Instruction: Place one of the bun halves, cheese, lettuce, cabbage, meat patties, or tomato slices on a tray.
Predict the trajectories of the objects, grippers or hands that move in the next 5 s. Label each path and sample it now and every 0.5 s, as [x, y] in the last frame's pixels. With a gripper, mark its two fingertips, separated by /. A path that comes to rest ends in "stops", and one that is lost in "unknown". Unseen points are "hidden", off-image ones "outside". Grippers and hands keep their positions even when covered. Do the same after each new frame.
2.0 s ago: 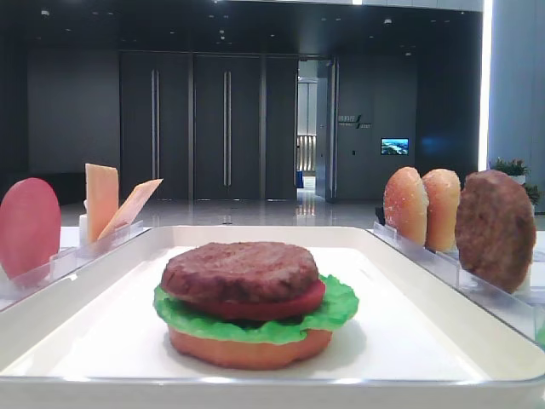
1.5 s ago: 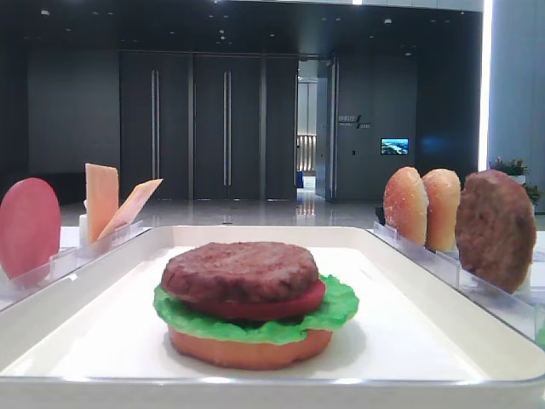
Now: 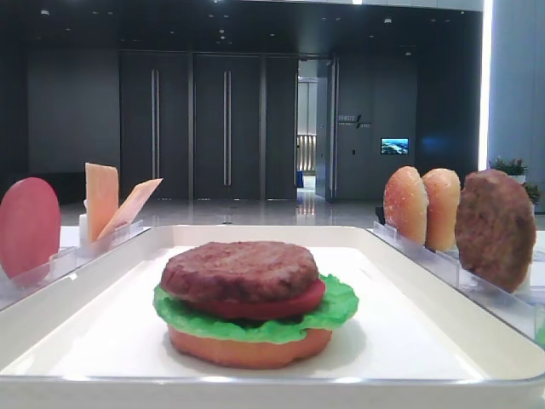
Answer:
robot's left gripper: outside outside outside/[9, 67] outside/[25, 111] [15, 111]/[61, 113] [96, 108]/[142, 109] [134, 138]/[180, 139] [128, 158]/[174, 162] [127, 197]/[172, 203] [131, 205]/[167, 210] [142, 206]/[154, 208]

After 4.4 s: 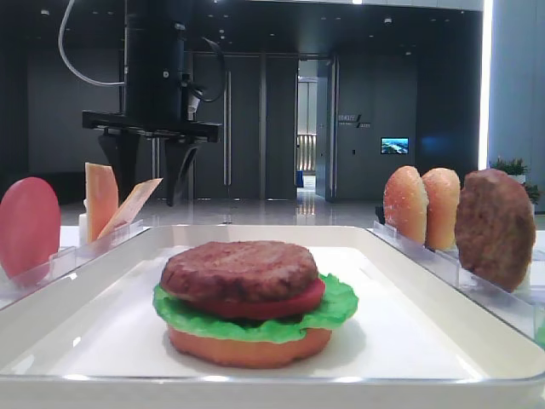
orange cheese slice: [127, 213] [126, 216] [135, 207] [158, 168] [157, 114] [140, 71] [179, 38] [246, 97] [256, 146] [265, 187] [263, 215]
robot's left gripper: [130, 205]/[168, 210] [140, 206]/[156, 208] [145, 198]/[148, 199] [159, 141]/[161, 141] [145, 92]/[148, 92] [120, 42]/[123, 41] outside [224, 65]/[227, 61] [227, 112]/[231, 107] [244, 148]/[247, 143] [239, 180]/[242, 176]

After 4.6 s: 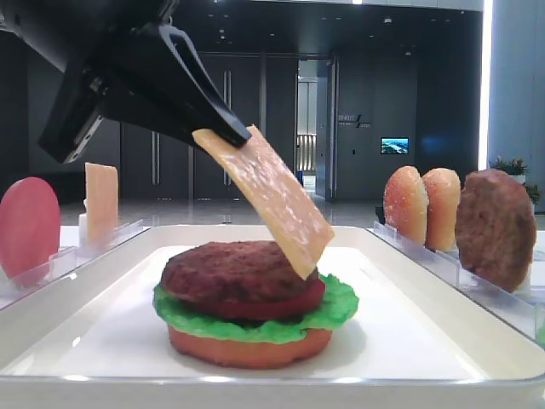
orange cheese slice: [268, 198] [260, 222] [252, 230] [248, 233] [245, 240] [244, 248] [244, 254] stops
robot's left gripper: [243, 156]/[247, 152] [233, 187]/[237, 183] [220, 202]/[224, 199] [213, 209]/[217, 206] [196, 225]/[210, 213] [163, 244]/[224, 192] [109, 210]/[176, 167] outside/[53, 116] outside outside outside

